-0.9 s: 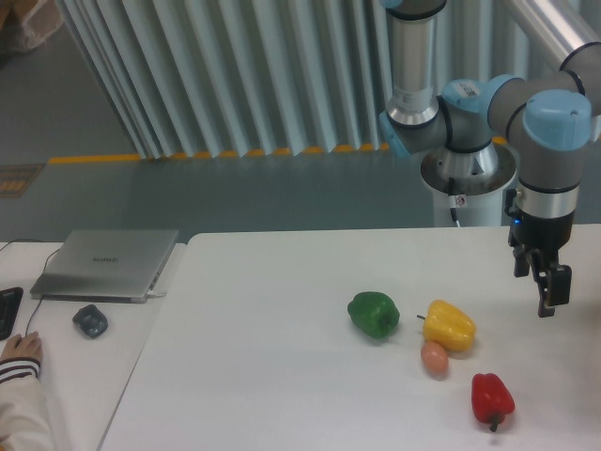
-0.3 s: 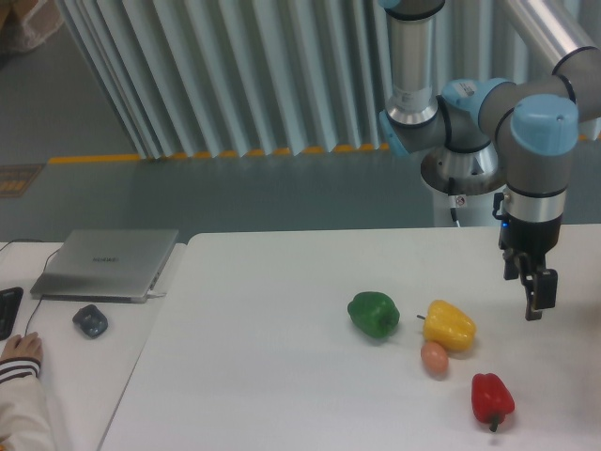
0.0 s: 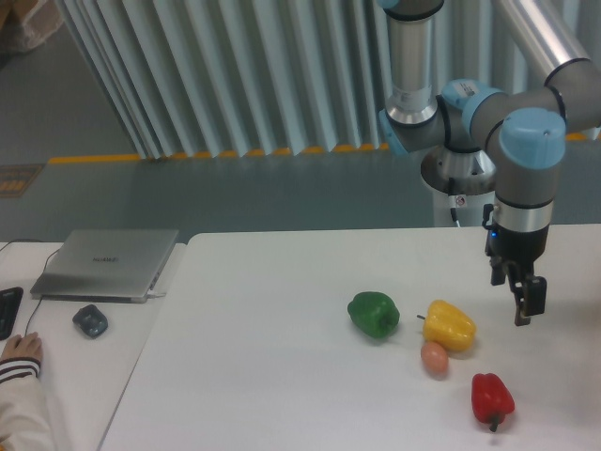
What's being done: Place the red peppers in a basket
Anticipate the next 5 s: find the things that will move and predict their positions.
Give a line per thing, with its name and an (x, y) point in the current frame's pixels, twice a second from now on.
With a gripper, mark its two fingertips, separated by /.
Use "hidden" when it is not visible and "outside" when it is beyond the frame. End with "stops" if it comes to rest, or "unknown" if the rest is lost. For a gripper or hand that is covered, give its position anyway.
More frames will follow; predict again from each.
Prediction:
gripper: (524, 322)/(500, 285) (513, 337)/(481, 302) (521, 352)/(467, 330) (529, 370)/(470, 363) (511, 378)/(454, 369) (509, 385)/(451, 374) (525, 393)/(467, 381) (522, 396)/(465, 384) (519, 400)/(463, 387) (519, 399)/(463, 386) (510, 401)/(462, 389)

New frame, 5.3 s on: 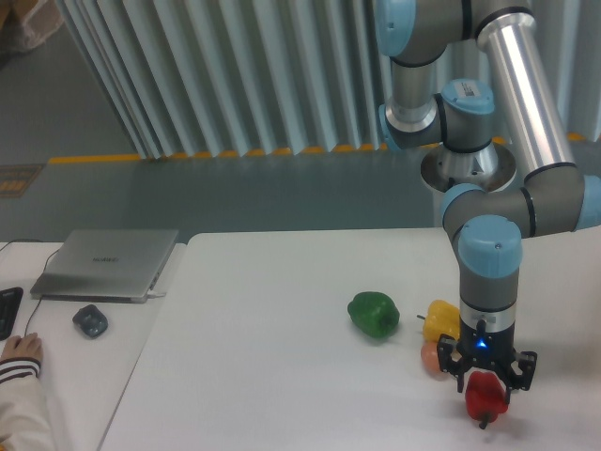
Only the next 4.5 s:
red bell pepper: (485, 397) (485, 393) (488, 382) (511, 343) (561, 302) hidden hidden hidden hidden hidden
gripper: (507, 400)/(465, 389) (497, 398)/(470, 392) (500, 386)/(472, 379) (521, 345)/(497, 331) (575, 304)/(561, 285) outside outside outside outside outside

